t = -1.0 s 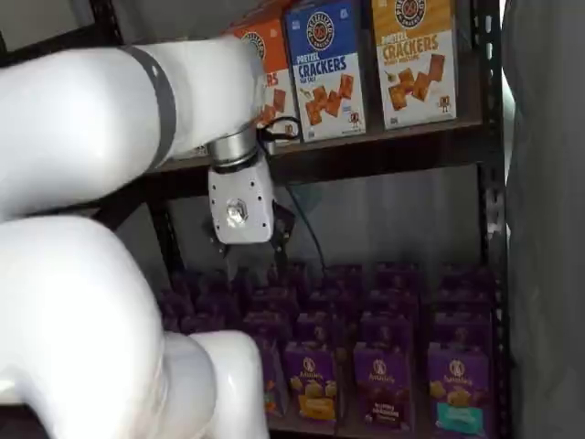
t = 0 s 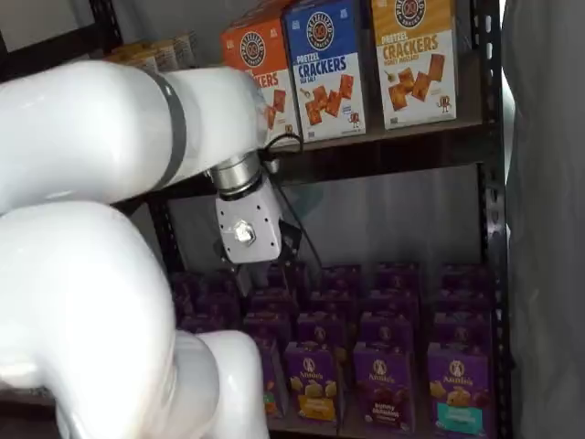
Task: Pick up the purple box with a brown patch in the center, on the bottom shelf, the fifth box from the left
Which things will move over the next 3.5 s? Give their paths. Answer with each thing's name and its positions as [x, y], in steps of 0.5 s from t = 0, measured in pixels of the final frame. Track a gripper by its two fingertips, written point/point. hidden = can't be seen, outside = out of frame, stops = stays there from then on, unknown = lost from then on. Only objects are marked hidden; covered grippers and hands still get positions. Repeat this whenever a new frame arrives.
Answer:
gripper: [249, 287]/[291, 283] [260, 314]/[301, 314] [273, 341]/[313, 343] [287, 367]/[325, 369] [302, 376]/[338, 377] [316, 379]/[352, 380] [332, 379]/[368, 380] [339, 366]/[373, 366]

